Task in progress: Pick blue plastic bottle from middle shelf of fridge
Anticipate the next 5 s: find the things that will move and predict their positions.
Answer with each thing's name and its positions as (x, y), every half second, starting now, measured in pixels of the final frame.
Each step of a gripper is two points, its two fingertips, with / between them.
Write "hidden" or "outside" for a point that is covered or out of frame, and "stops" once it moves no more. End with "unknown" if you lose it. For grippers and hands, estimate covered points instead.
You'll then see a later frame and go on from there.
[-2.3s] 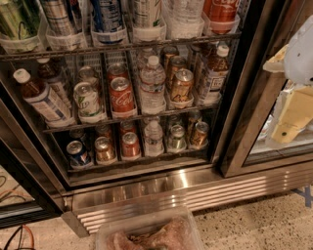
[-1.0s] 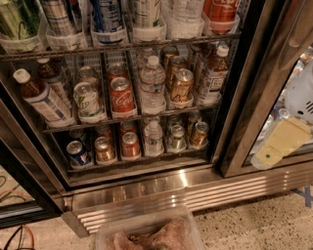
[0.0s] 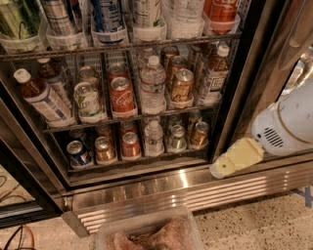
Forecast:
robot gripper: (213, 172)/(255, 128) (201, 164)/(244, 128) (198, 161)/(242, 128) (189, 161)/(234, 133) (183, 153)/(229, 130) (182, 146)/(227, 127) (181, 141)/(227, 124) (184, 132)/(227, 118) (189, 122)/(226, 110) (191, 116)/(227, 104) (193, 109)/(227, 98)

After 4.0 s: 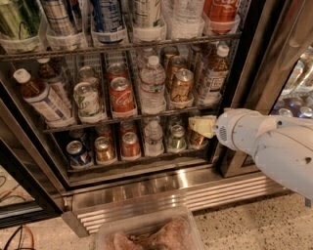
robot gripper: (189, 122)/(226, 110) (191, 116)/(227, 104) (193, 109)/(227, 98) (194, 104)/(226, 94) (193, 102)/(222, 92) (195, 98)/(223, 89) (198, 94)/(225, 85) (199, 91)/(225, 83) (197, 90)/(224, 82) stops

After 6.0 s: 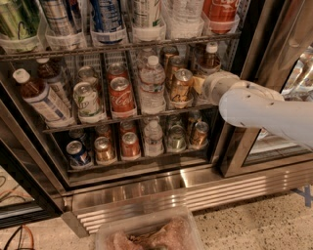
robot gripper: (193, 80)/(220, 73) (192, 79)/(218, 72) (192, 79)/(218, 72) (192, 79)/(218, 73) (195, 80)/(220, 75) (195, 80)/(221, 75) (196, 81)/(222, 76) (197, 82)/(223, 77) (197, 83)/(223, 78) (195, 83)/(223, 78) (196, 78)/(225, 72)

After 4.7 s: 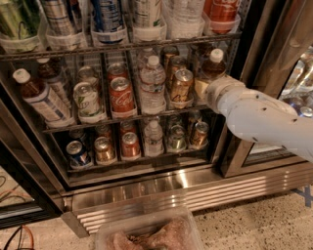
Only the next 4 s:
iced tea bottle with blue label: (210, 79) (211, 69) (212, 69) (211, 74) (211, 78) (210, 87) (209, 96) (201, 119) (192, 142)
matching iced tea bottle with blue label: (203, 62) (205, 65) (206, 67) (208, 69) (209, 72) (210, 73) stops
robot gripper: (195, 83)/(223, 79) (196, 75)/(226, 69) (196, 75)/(227, 69) (195, 79)/(226, 73) (194, 83)/(226, 77) (194, 92)/(225, 85) (194, 100)/(224, 93) (185, 121)/(215, 114) (177, 142)/(206, 135)

